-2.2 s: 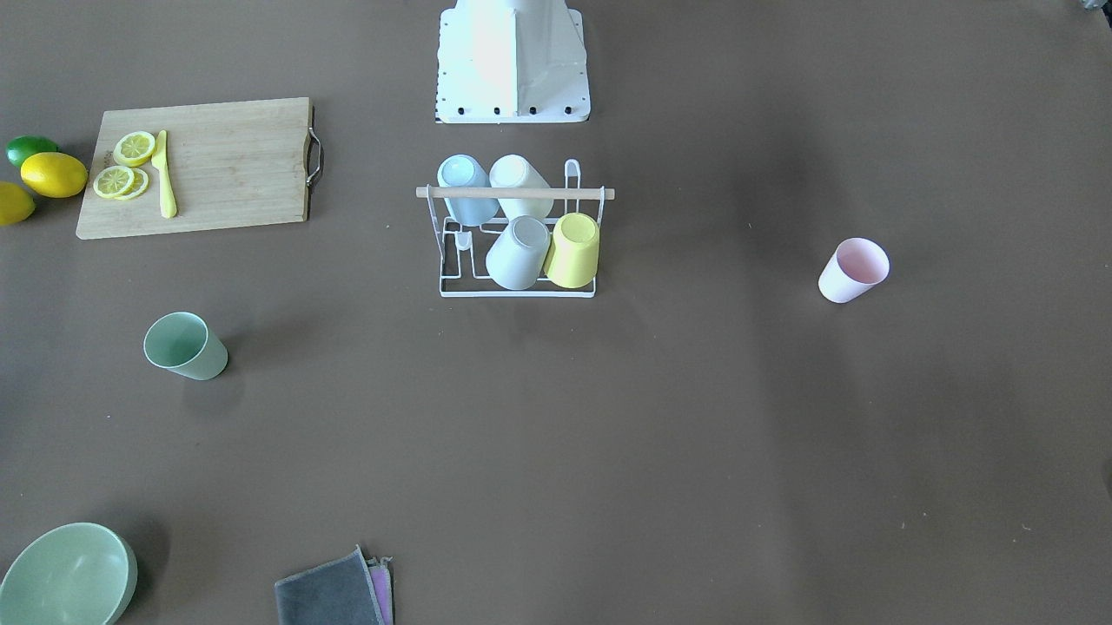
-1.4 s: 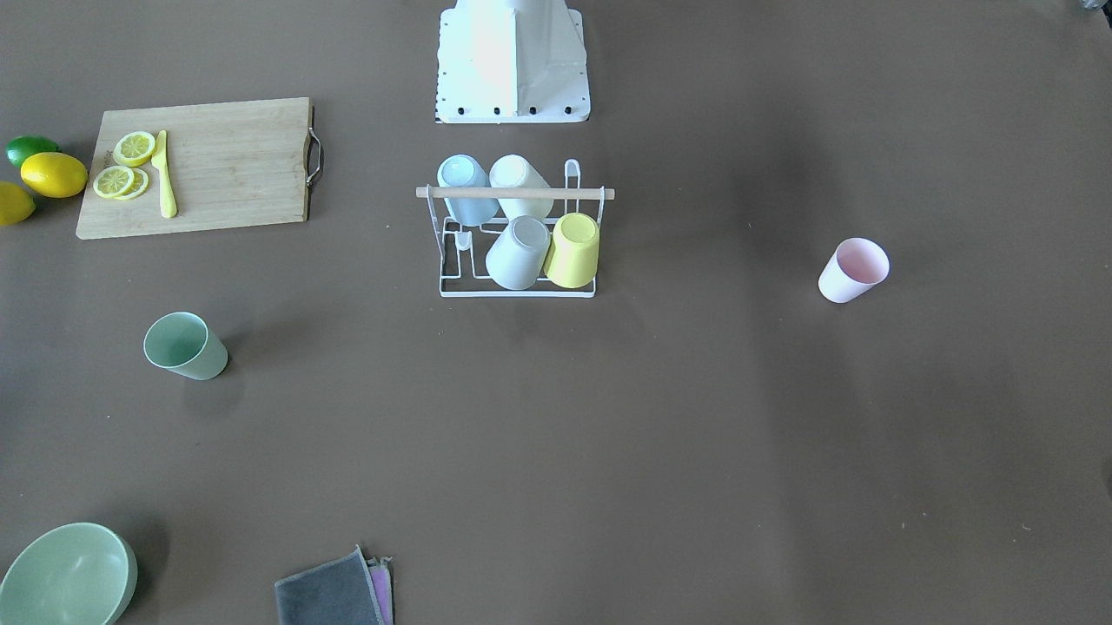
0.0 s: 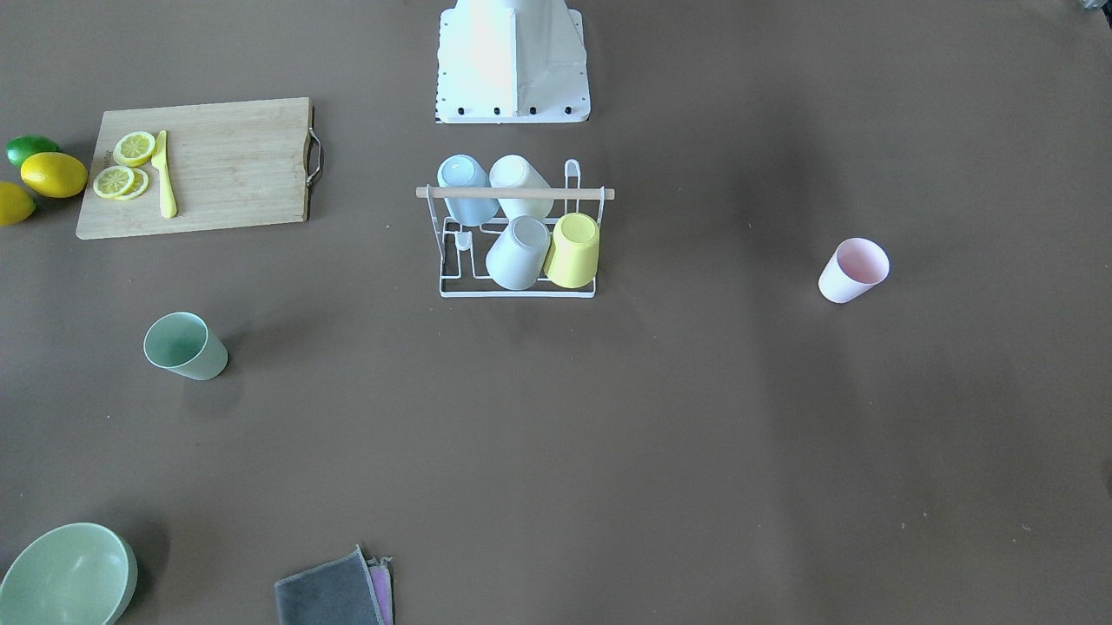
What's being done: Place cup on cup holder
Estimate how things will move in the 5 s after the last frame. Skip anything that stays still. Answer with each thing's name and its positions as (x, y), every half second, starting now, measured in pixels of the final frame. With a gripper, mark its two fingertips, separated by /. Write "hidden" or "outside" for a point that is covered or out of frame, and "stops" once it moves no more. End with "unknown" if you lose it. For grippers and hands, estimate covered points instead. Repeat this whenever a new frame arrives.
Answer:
robot's left gripper: outside outside outside outside outside outside/(1080, 299) outside/(1039, 286) (1039, 302)/(960, 284) (1005, 317)/(937, 304) (955, 315)/(892, 302) (905, 306)/(845, 293)
robot's right gripper: outside outside (85, 344)/outside (164, 348)/(79, 384) (194, 368)/(117, 414) (225, 381)/(160, 434) (226, 349)/(178, 406) (232, 339)/(193, 398) (228, 329)/(195, 387) (227, 323)/(197, 381) (218, 320)/(190, 378)

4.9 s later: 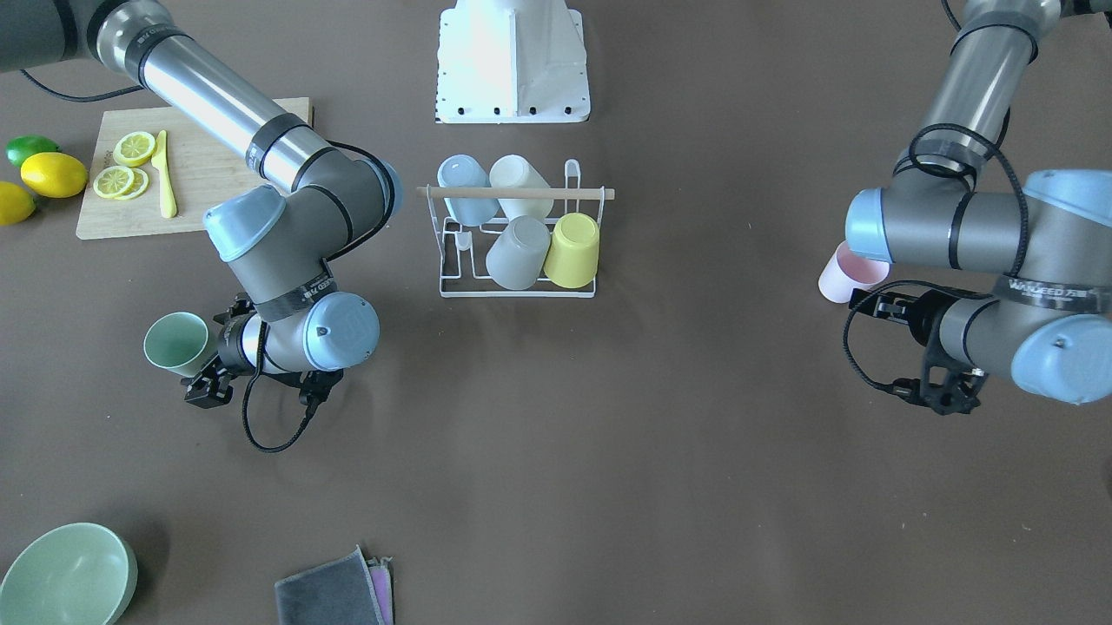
green cup: (186, 345) (181, 341) (177, 337) (172, 333) (168, 332) (167, 332) (164, 332) (160, 333) (153, 333) (140, 335) (109, 341)
robot's left gripper: (917, 308)/(856, 296) (878, 301)/(821, 286) (873, 297)/(817, 282) (873, 296)/(818, 280) (877, 297)/(822, 281) (877, 298)/(822, 283) (872, 295)/(817, 282) (867, 287)/(812, 274) (867, 282)/(813, 270) (858, 273)/(819, 264) (872, 253)/(832, 239)
robot's right gripper: (220, 322)/(191, 380) (212, 317)/(185, 374) (210, 315)/(183, 372) (193, 308)/(167, 364) (190, 307)/(163, 364) (188, 308)/(162, 364) (186, 308)/(159, 364) (184, 311)/(157, 366) (176, 319)/(157, 360) (164, 326)/(146, 368) (130, 341)/(114, 387)

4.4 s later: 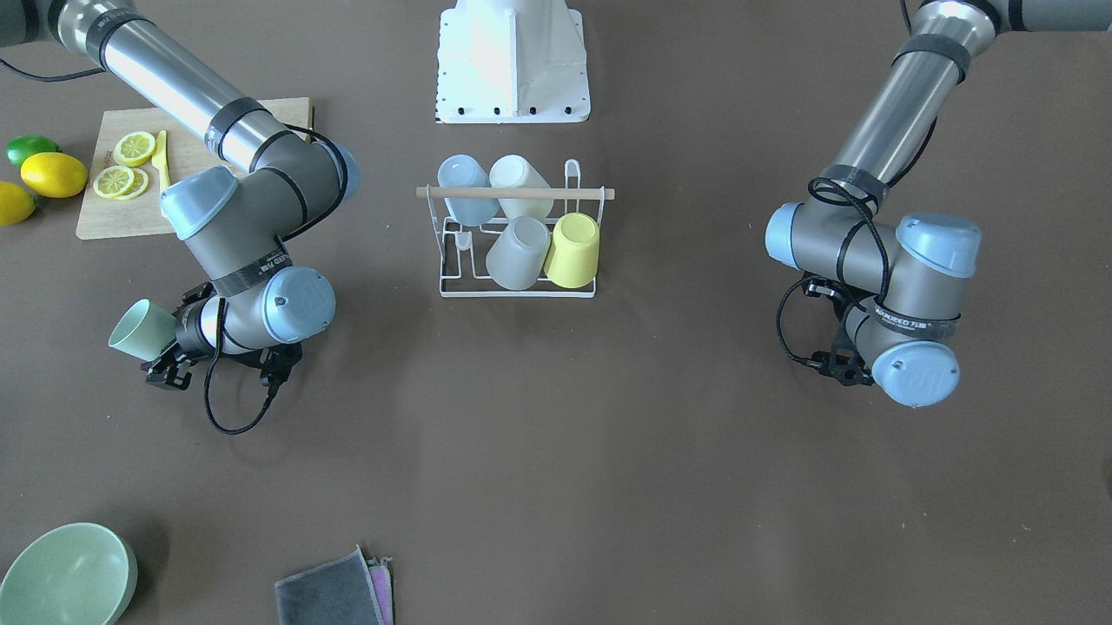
green cup: (148, 333) (117, 340) (86, 346) (107, 344) (140, 340) (174, 335) (223, 317) (281, 295) (353, 267) (408, 248) (448, 238)
pink cup: hidden hidden (897, 254) (900, 283) (905, 319) (903, 353) (827, 358) (764, 333) (720, 269) (672, 202) (621, 132)
robot's left gripper: (858, 276)/(818, 267) (866, 256)/(826, 243) (903, 252)/(860, 236) (964, 292)/(916, 271) (965, 333)/(917, 307) (921, 383)/(872, 354) (846, 409)/(796, 380) (751, 374)/(707, 340) (706, 307)/(672, 263) (653, 237)/(623, 190) (609, 155)/(577, 107)
robot's right gripper: (169, 323)/(151, 365) (141, 337)/(124, 382) (112, 340)/(96, 388) (111, 332)/(90, 380) (142, 340)/(109, 387) (208, 326)/(171, 370) (253, 313)/(221, 361) (310, 288)/(281, 338) (383, 265)/(348, 316) (477, 243)/(442, 290) (501, 234)/(470, 278)

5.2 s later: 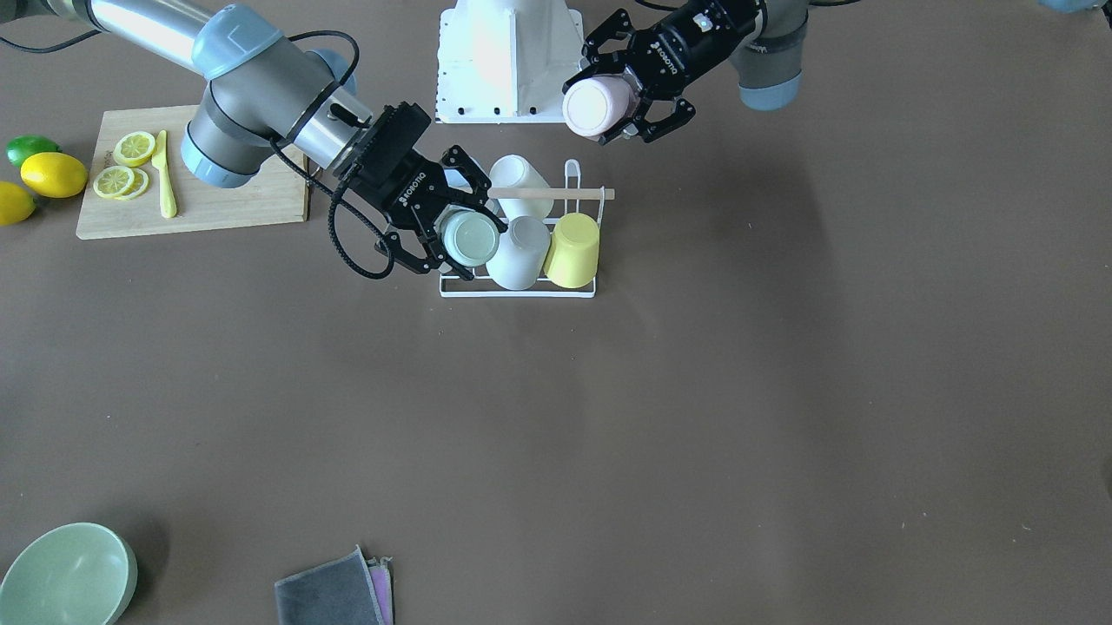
green cup: (464, 234) (467, 233) (469, 231) (468, 228) (467, 226) (466, 225) (465, 238) (464, 250) stops
pink cup: (601, 104) (580, 113) (561, 122) (561, 130) (560, 137) (560, 145) (564, 158) (569, 170) stops
robot's left gripper: (598, 142)/(565, 97) (579, 141)/(544, 102) (563, 156)/(527, 121) (559, 165)/(524, 132) (560, 172)/(525, 140) (563, 174)/(529, 142) (567, 176)/(533, 146) (583, 177)/(540, 137) (582, 159)/(535, 114) (611, 180)/(562, 137) (752, 291)/(691, 253)
robot's right gripper: (504, 236)/(474, 279) (506, 234)/(477, 276) (507, 231)/(478, 273) (507, 225)/(479, 267) (499, 222)/(472, 264) (501, 221)/(473, 263) (503, 210)/(466, 267) (503, 211)/(466, 267) (510, 214)/(471, 269) (486, 210)/(440, 266) (386, 246)/(322, 293)

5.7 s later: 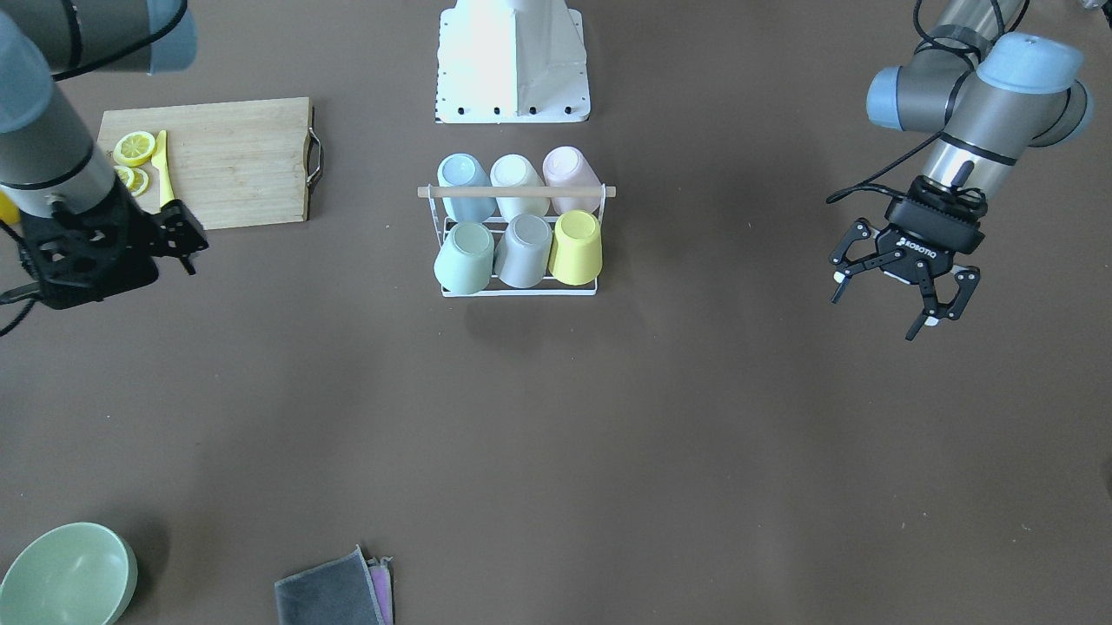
robot's left gripper: (904, 339)/(836, 305) (984, 314)/(912, 291) (1094, 249)/(1026, 251) outside outside outside outside outside outside stops
robot's right gripper: (190, 269)/(106, 294) (4, 264)/outside outside outside outside outside outside outside outside stops

